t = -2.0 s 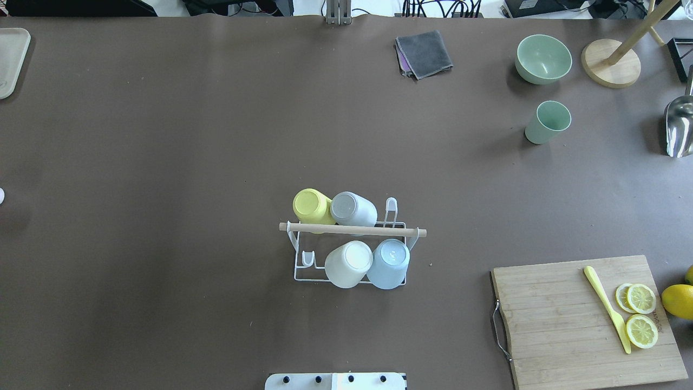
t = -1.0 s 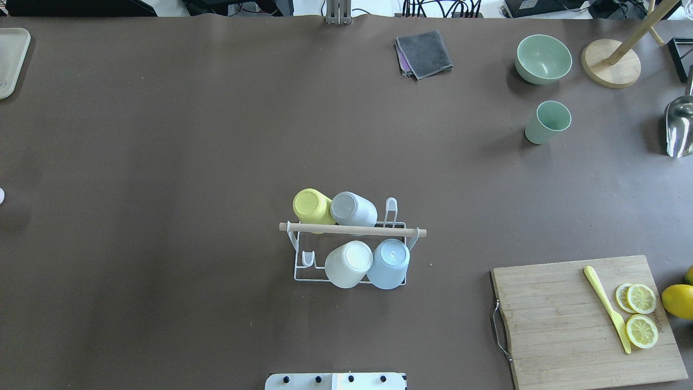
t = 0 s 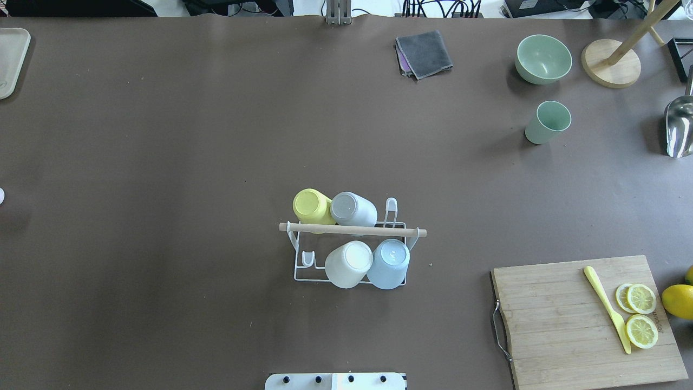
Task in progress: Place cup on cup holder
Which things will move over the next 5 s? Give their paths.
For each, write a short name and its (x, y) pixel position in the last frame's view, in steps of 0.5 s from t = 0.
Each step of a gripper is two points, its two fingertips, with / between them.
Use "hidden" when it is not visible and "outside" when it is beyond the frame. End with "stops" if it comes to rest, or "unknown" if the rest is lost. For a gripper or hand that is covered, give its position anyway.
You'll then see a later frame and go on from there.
robot's left gripper: outside outside outside outside/(13, 147) outside outside outside outside outside outside outside
robot's right gripper: outside outside outside outside outside outside outside outside outside (686, 116)/outside (595, 122)/(638, 111)

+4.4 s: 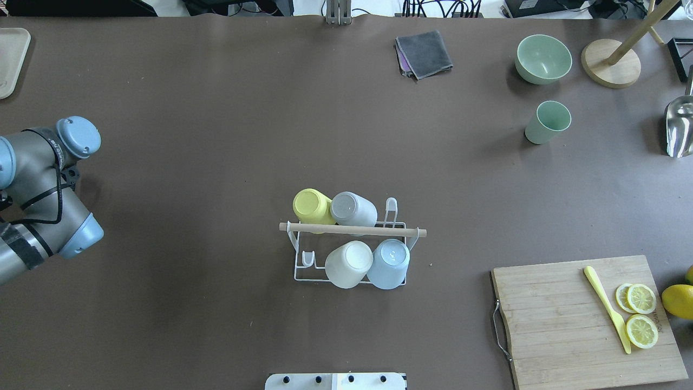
robot's right gripper: outside (621, 119)/(665, 110) (562, 128)/(603, 114) (541, 140)/(576, 117) (541, 133)/(571, 107) (528, 112)/(556, 86) (518, 115)/(543, 90) (525, 123)/(544, 93) (533, 130)/(545, 98) (535, 121)/(539, 87) (534, 127)/(533, 95)

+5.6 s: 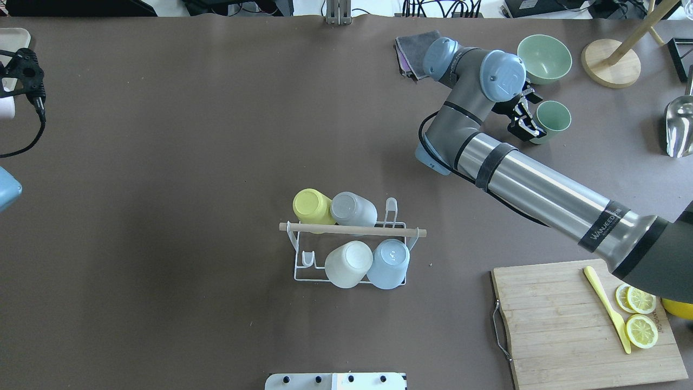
pink cup: (2, 105) (21, 88) (49, 74) (82, 62) (115, 49) (166, 113) (233, 201) (284, 241) (300, 267) (303, 278) (304, 281)
mint green cup: (548, 122) (548, 122) (548, 122) (548, 122) (548, 119) (551, 109) hidden (502, 126) (479, 118) (458, 106) (447, 92)
robot's left gripper: outside (2, 70)/(11, 105) (33, 60)/(45, 95) (76, 48)/(91, 83) (120, 31)/(138, 69) (189, 87)/(203, 130) (257, 182)/(260, 229) (317, 221)/(316, 269) (326, 243)/(325, 288) (323, 258)/(322, 301) (325, 259)/(323, 300)
robot's right gripper: (541, 136)/(538, 105) (545, 138)/(540, 108) (547, 140)/(541, 110) (547, 141)/(541, 113) (546, 137)/(542, 114) (548, 123)/(543, 98) (536, 130)/(534, 103) (505, 137)/(508, 111) (479, 133)/(486, 108) (452, 116)/(463, 93) (442, 103)/(455, 80)

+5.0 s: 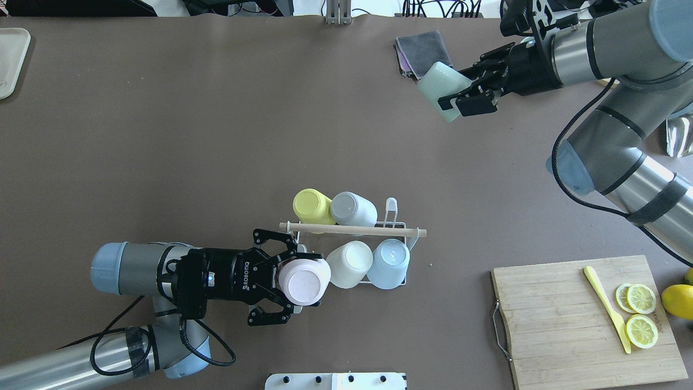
pink cup: (304, 281) (304, 278) (305, 273) (306, 268) stops
mint green cup: (446, 91) (421, 108) (411, 130) (402, 153) (393, 176) (390, 183) (390, 191) (392, 198) (391, 206) stops
robot's left gripper: (325, 259)/(323, 300) (326, 257)/(324, 297) (325, 251)/(323, 290) (325, 247)/(324, 285) (326, 243)/(326, 280) (326, 242)/(326, 279) (326, 240)/(326, 280) (322, 231)/(323, 283) (323, 223)/(324, 276) (328, 180)/(333, 233) (309, 136)/(319, 184)
robot's right gripper: (440, 103)/(453, 80) (414, 117)/(427, 94) (397, 149)/(410, 123) (388, 180)/(403, 152) (381, 191)/(397, 160) (379, 195)/(395, 164) (378, 205)/(393, 173) (382, 209)/(396, 178) (384, 210)/(399, 178) (387, 214)/(407, 173) (429, 213)/(444, 169)

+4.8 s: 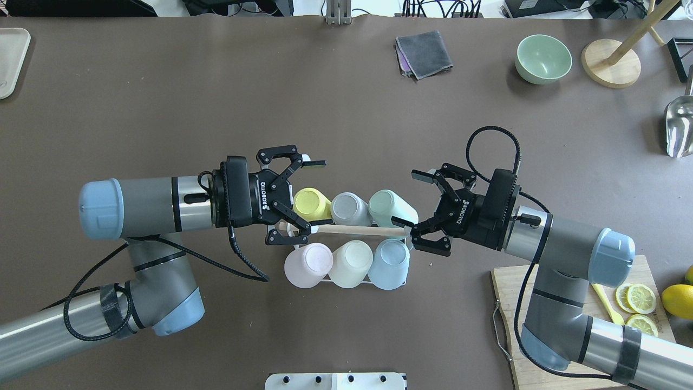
robot's left gripper: (322, 154)/(330, 205) (282, 120)/(295, 164) (215, 104)/(235, 142) (128, 85)/(154, 124) (41, 80)/(77, 116) outside outside outside outside outside outside
robot's right gripper: (400, 214)/(418, 171) (476, 215)/(487, 171) (568, 189)/(584, 157) (645, 164)/(678, 149) outside outside outside outside outside stops

